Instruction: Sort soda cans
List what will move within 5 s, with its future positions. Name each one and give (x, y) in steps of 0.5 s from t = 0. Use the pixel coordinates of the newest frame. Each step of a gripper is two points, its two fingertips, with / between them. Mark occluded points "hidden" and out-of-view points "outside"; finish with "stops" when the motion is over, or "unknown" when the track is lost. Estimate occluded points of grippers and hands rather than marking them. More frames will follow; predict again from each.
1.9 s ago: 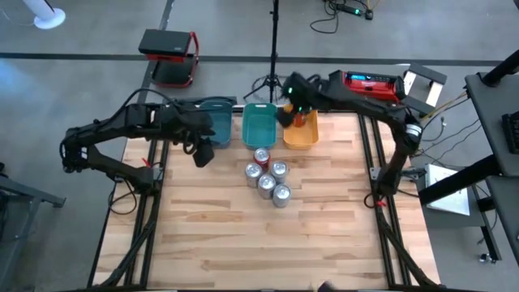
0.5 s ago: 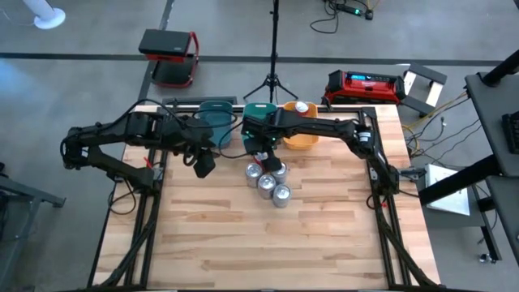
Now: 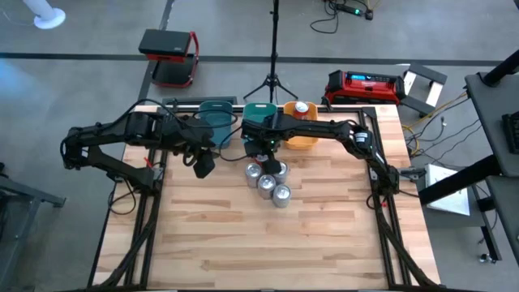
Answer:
red soda can: (262, 159) (262, 159) (262, 159) (266, 142) (290, 117) (305, 125) (302, 130) (303, 131) hidden hidden (303, 131)
robot's left gripper: (215, 146)/(219, 154) (215, 146)/(219, 154) (215, 146)/(219, 154) (216, 145)/(219, 154) (215, 138)/(218, 147) (218, 145)/(221, 155) (220, 142)/(222, 152) (218, 142)/(220, 152) (218, 142)/(220, 152) (228, 152)/(230, 162) (243, 171)/(242, 185)
robot's right gripper: (265, 167)/(260, 150) (264, 170)/(260, 153) (263, 169)/(260, 155) (262, 150)/(264, 136) (283, 125)/(292, 113) (299, 123)/(314, 117) (296, 130)/(310, 126) (295, 129)/(311, 125) (295, 126)/(312, 121) (296, 122)/(312, 115) (291, 141)/(307, 130)

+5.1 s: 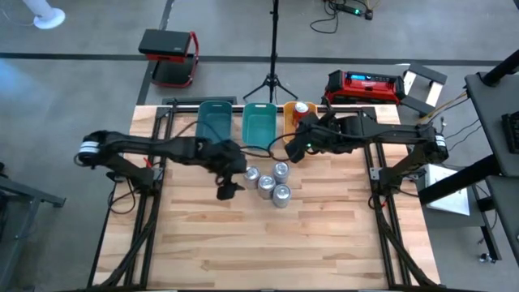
silver soda can: (252, 177) (252, 177) (252, 177) (254, 175) (248, 166) (224, 138) (204, 118) (208, 126) hidden hidden (213, 131)
robot's left gripper: (245, 172)/(244, 187) (250, 164)/(249, 181) (251, 165)/(250, 181) (254, 167)/(254, 183) (254, 166)/(255, 180) (219, 124)/(227, 136) (202, 110)/(214, 117) (207, 122)/(219, 127) (208, 124)/(221, 130) stops

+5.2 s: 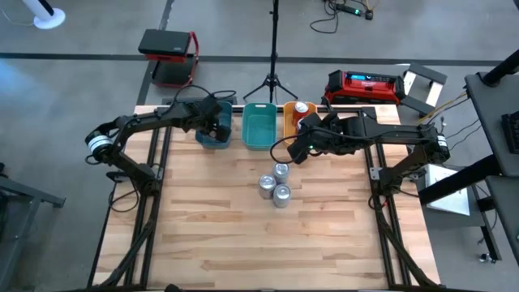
silver soda can: (267, 187) (267, 187) (267, 187) (267, 187) (267, 187) (267, 187) (269, 187) (271, 187) (270, 183) (254, 163) (229, 126)
robot's left gripper: (208, 127)/(222, 133) (207, 123)/(220, 130) (210, 110)/(223, 119) (227, 146)/(228, 163) (246, 167)/(244, 184) (260, 172)/(258, 188) (270, 178)/(267, 195) (274, 179)/(273, 195) (276, 178)/(276, 194) (266, 165)/(267, 182) (223, 106)/(236, 118)
robot's right gripper: (296, 141)/(308, 131) (295, 141)/(309, 131) (296, 141)/(309, 131) (302, 144)/(317, 131) (301, 145)/(317, 133) (301, 147)/(317, 135) stops

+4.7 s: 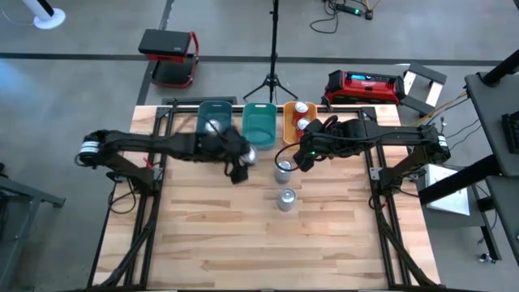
silver soda can: (248, 156) (217, 105) hidden hidden hidden hidden hidden hidden hidden hidden hidden
robot's left gripper: (251, 148)/(255, 164) (209, 96)/(224, 102) (209, 97)/(224, 101) (206, 107)/(221, 108) stops

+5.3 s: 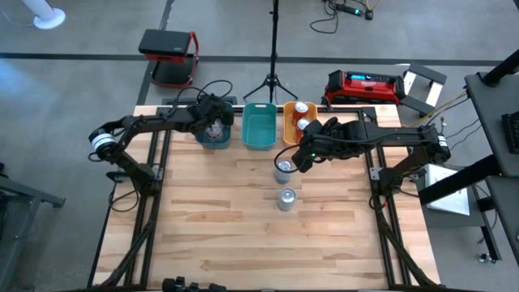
silver soda can: (283, 171) (283, 171) (283, 171) (283, 171) (283, 171) (283, 171) (283, 171) (283, 171) (284, 172) (284, 172) (276, 146)
robot's left gripper: (208, 110)/(223, 111) (207, 109)/(222, 111) (208, 101)/(224, 104) (209, 80)/(226, 85) (196, 72)/(213, 78) (193, 85)/(209, 91) (193, 88)/(208, 95) (195, 92)/(209, 100) (194, 92)/(209, 101) (193, 94)/(208, 102) (188, 93)/(202, 101)
robot's right gripper: (299, 152)/(314, 140) (299, 152)/(314, 140) (299, 152)/(314, 140) (297, 160)/(312, 147) (286, 170)/(304, 160) (277, 170)/(294, 162) (276, 170)/(293, 163) (274, 169)/(290, 163) (276, 173)/(291, 167) (276, 172)/(290, 167) (261, 150)/(275, 144)

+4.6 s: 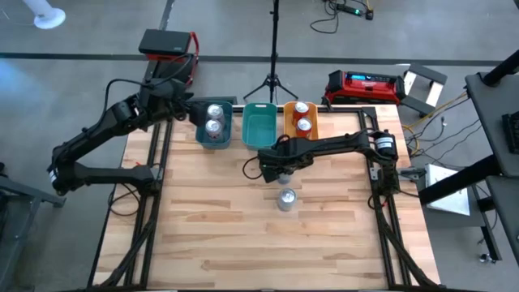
silver soda can: (284, 172) (274, 140) (266, 117) (264, 114) stops
robot's left gripper: (194, 94)/(208, 103) (187, 93)/(201, 101) (193, 100)/(206, 108) (197, 100)/(210, 107) (202, 101)/(216, 107) (204, 101)/(217, 108) (204, 99)/(218, 106) (205, 98)/(218, 107) (224, 115)/(232, 129) (241, 144)/(243, 163) (269, 165)/(271, 183)
robot's right gripper: (277, 173)/(290, 167) (260, 141)/(274, 134) (256, 120)/(269, 114) (253, 115)/(263, 106) (254, 118)/(263, 109) (254, 120)/(264, 110) (254, 119)/(266, 108) (250, 113)/(264, 101) (260, 118)/(275, 104) (287, 141)/(303, 127) (309, 150)/(325, 135)

